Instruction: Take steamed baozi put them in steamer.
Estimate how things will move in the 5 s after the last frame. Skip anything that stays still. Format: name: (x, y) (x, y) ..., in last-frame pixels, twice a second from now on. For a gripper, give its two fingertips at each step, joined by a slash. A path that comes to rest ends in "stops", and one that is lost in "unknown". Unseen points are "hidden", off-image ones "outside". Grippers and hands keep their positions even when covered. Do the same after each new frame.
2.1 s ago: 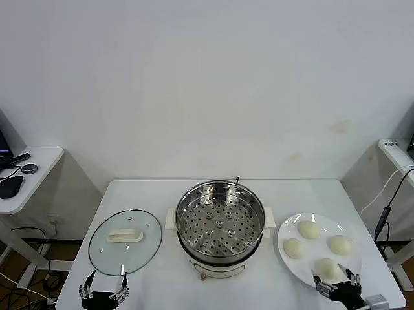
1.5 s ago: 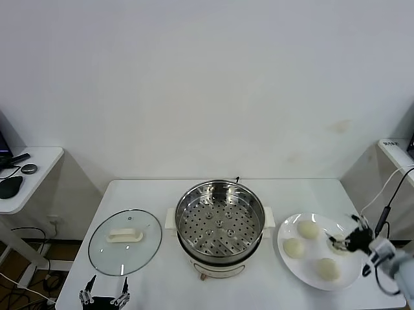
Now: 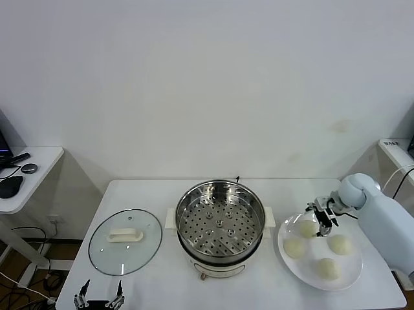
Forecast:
white baozi: (309, 229) (309, 229) (309, 229) (309, 225) (293, 203) (250, 173) (223, 177) (219, 187) (217, 196) (216, 201) (215, 201)
robot's left gripper: (89, 280)/(120, 280) (91, 280)/(121, 281) (91, 280)/(122, 281) (92, 280)/(122, 281) (94, 271)/(125, 272) (88, 268)/(120, 268) stops
robot's right gripper: (305, 215)/(313, 236) (305, 219)/(314, 240) (304, 220)/(311, 240) (306, 219)/(312, 233) (293, 189)/(298, 203) (237, 163)/(248, 175) (211, 178)/(227, 183) (211, 189)/(228, 190) (209, 199)/(225, 200) (204, 201)/(227, 204) (210, 178)/(233, 190)

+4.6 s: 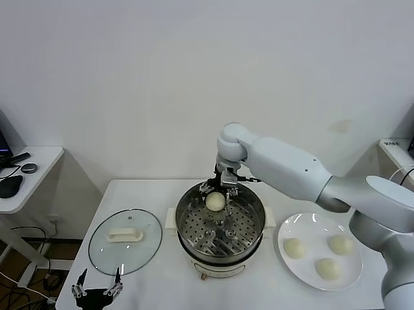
white baozi: (294, 248) (294, 248) (294, 248) (294, 248) (294, 248) (294, 248) (293, 248) (292, 242) (284, 219) (265, 198) (214, 204)
robot's left gripper: (86, 269)/(118, 267) (87, 269)/(119, 268) (91, 268)/(122, 267) (90, 274)/(121, 273) (90, 277)/(120, 277) (90, 278)/(120, 277) (90, 278)/(120, 277) (91, 278)/(122, 278) (96, 271)/(126, 271) (97, 261)/(128, 261) (99, 254)/(130, 254)
robot's right gripper: (203, 200)/(227, 204) (216, 171)/(239, 186) (276, 185)/(288, 210) (300, 221)/(310, 246) (298, 235)/(306, 259) (292, 235)/(298, 259) (290, 237)/(296, 260) (293, 242)/(296, 254) (296, 221)/(299, 233) (256, 191)/(259, 205) (208, 201)/(211, 214)

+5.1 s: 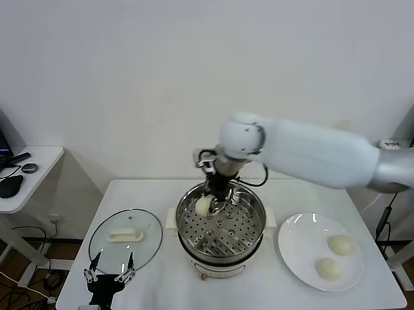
white baozi: (204, 206) (192, 219) (192, 221) stops
robot's left gripper: (100, 253)/(131, 253) (99, 248)/(130, 248) (99, 247)/(130, 246) (100, 245)/(131, 244) (101, 249)/(131, 248) (100, 257)/(131, 256) (102, 258)/(132, 257) stops
robot's right gripper: (203, 206)/(206, 218) (191, 216)/(195, 229) (190, 212)/(194, 233) (216, 182)/(222, 207) (289, 196)/(299, 222) (320, 234)/(332, 260) (329, 250)/(342, 275) (329, 255)/(342, 281) (325, 257)/(337, 282) (325, 257)/(335, 280) (326, 259)/(332, 274)

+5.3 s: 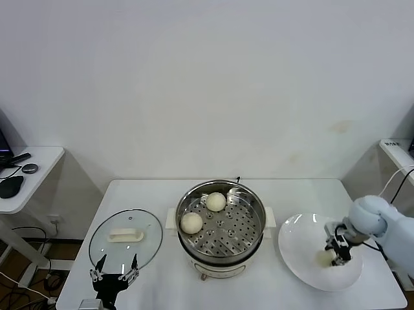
white baozi: (327, 258) (294, 210) (242, 187) (222, 214) (217, 237) (215, 244) stops
robot's left gripper: (105, 255)/(135, 254) (97, 252)/(127, 251) (91, 249)/(122, 247) (94, 248)/(125, 246) (94, 247)/(125, 245) (95, 247)/(126, 245) (95, 247)/(125, 246) (93, 248)/(124, 246) (93, 251)/(124, 249) (93, 255)/(124, 253) (94, 255)/(125, 253)
robot's right gripper: (323, 250)/(328, 262) (289, 197)/(293, 208) (230, 184)/(241, 193) (216, 214)/(229, 216) (211, 238)/(224, 237) (202, 244)/(228, 245) (212, 208)/(238, 222) (277, 176)/(286, 200) (326, 207)/(333, 231) (340, 224)/(350, 248) (342, 233)/(352, 256)

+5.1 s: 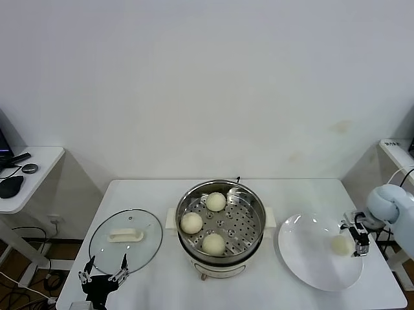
white baozi: (340, 245) (340, 245) (340, 244) (338, 236) (296, 209) (255, 187) (245, 201) (237, 212) (240, 215) stops
robot's left gripper: (94, 256)/(125, 254) (94, 256)/(125, 254) (94, 254)/(125, 252) (95, 252)/(125, 250) (94, 244)/(124, 242) (95, 237)/(127, 235) (94, 234)/(126, 232) (95, 232)/(126, 230) (95, 231)/(126, 229) (95, 233)/(126, 231) (92, 230)/(125, 229)
robot's right gripper: (340, 233)/(351, 256) (338, 235)/(347, 257) (336, 237)/(343, 255) (336, 233)/(340, 245) (296, 195)/(299, 207) (247, 186)/(250, 198) (237, 201)/(241, 213) (238, 209)/(241, 221) (238, 202)/(244, 223) (242, 162)/(239, 186) (270, 139)/(253, 154)

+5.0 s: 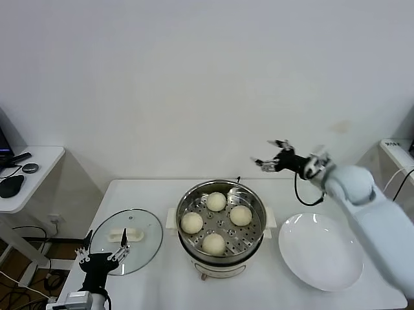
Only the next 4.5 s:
glass lid with cream handle: (125, 242) (125, 242) (125, 242) (125, 242) (125, 242) (125, 242) (125, 241) (125, 241) (121, 240) (109, 233)
robot's left gripper: (92, 230)/(125, 229) (86, 224)/(117, 231) (113, 225)/(122, 240) (117, 224)/(121, 238) (117, 222)/(119, 236) (114, 214)/(118, 229) (116, 210)/(120, 225) (117, 213)/(120, 223) (115, 219)/(116, 221) (101, 211)/(102, 213)
robot's right gripper: (270, 139)/(253, 154) (327, 176)/(304, 176) (337, 202)/(314, 199) (345, 213)/(320, 209) (347, 219)/(322, 215) (348, 222)/(324, 218) (348, 225)/(323, 221) (347, 227)/(323, 223) (346, 228)/(321, 224) (343, 227)/(318, 223)

